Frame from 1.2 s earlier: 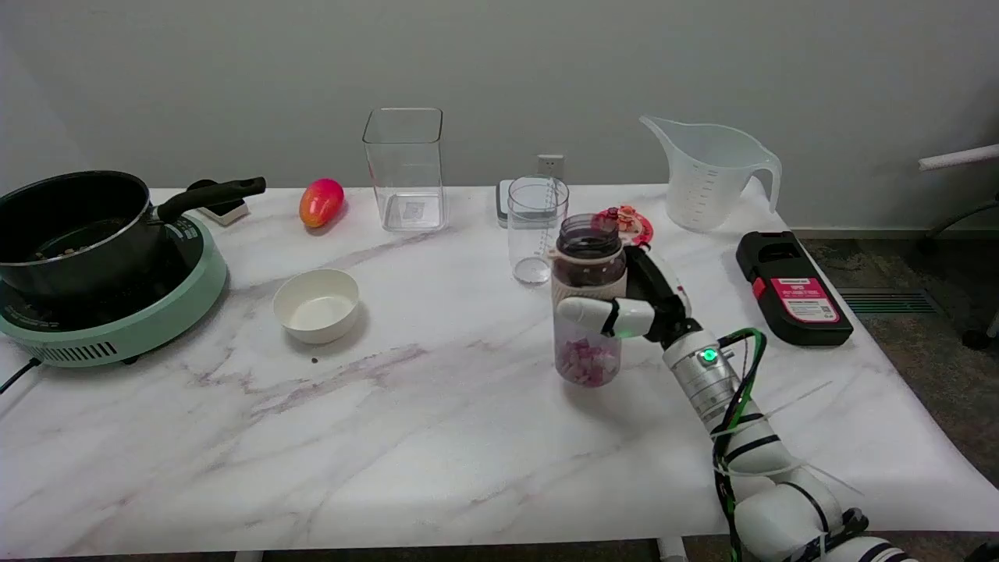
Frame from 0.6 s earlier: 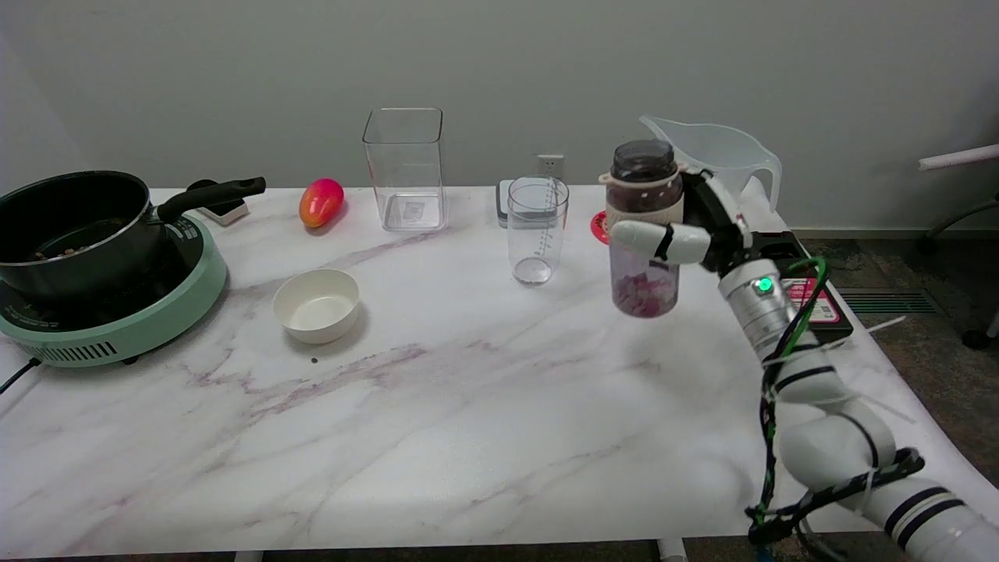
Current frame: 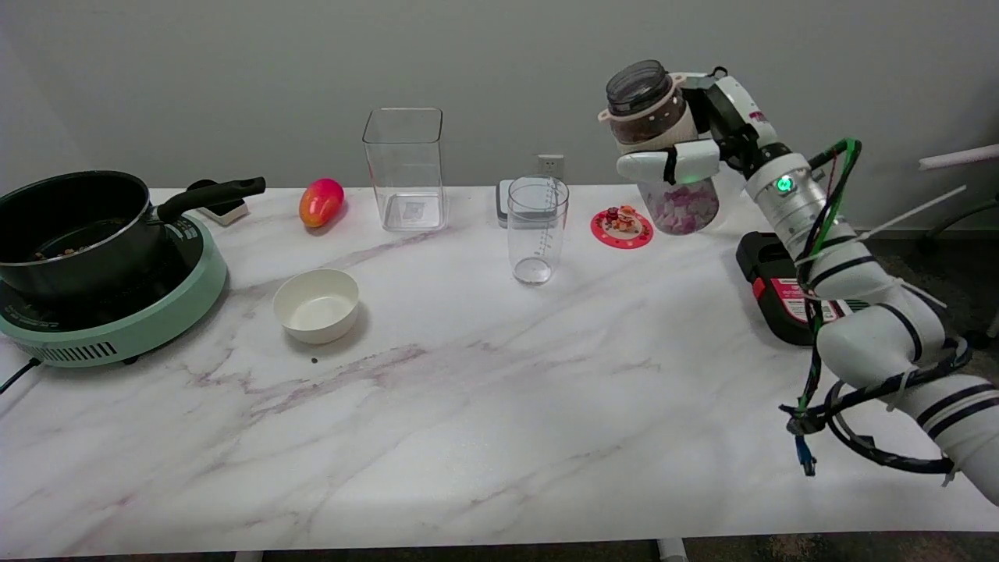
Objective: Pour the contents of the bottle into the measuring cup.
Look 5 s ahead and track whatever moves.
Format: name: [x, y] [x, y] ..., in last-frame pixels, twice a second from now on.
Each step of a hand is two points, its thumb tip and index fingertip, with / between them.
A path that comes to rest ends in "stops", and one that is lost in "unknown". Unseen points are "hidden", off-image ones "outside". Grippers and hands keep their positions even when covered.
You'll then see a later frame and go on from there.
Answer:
clear bottle with pink collar: [662, 148] [646, 153] [642, 153] [647, 151] [646, 150] [638, 146] [627, 140] [611, 132] [602, 123] stops
white five-fingered robot hand: [620, 165]/[632, 112] [601, 180]/[610, 125] [598, 186]/[604, 130] [606, 187]/[609, 132] [612, 189]/[610, 134] [611, 188]/[601, 133] [608, 186]/[590, 132] [599, 179]/[572, 127] [596, 176]/[564, 125] [604, 176]/[565, 127] [612, 176]/[570, 130]

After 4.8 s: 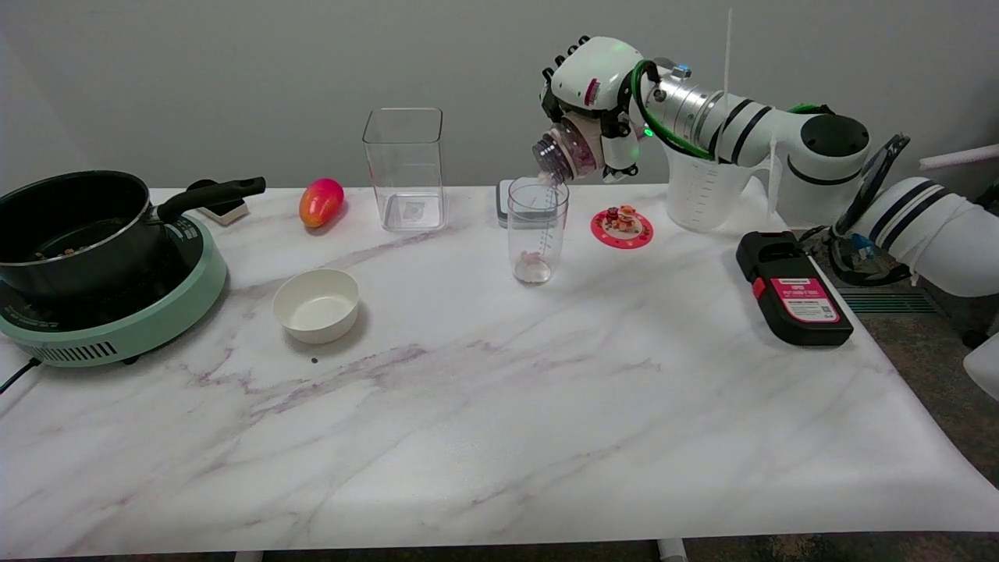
clear bottle with pink collar: [601, 116] [606, 116] [604, 110] [599, 103] [599, 101] [601, 100] [602, 100] [601, 98] stops
white five-fingered robot hand: [609, 176]/[568, 130] [617, 175]/[573, 131] [615, 171]/[572, 126] [610, 165]/[563, 120] [609, 163]/[559, 119] [610, 163]/[558, 120] [612, 162]/[559, 120] [610, 161]/[557, 120] stops

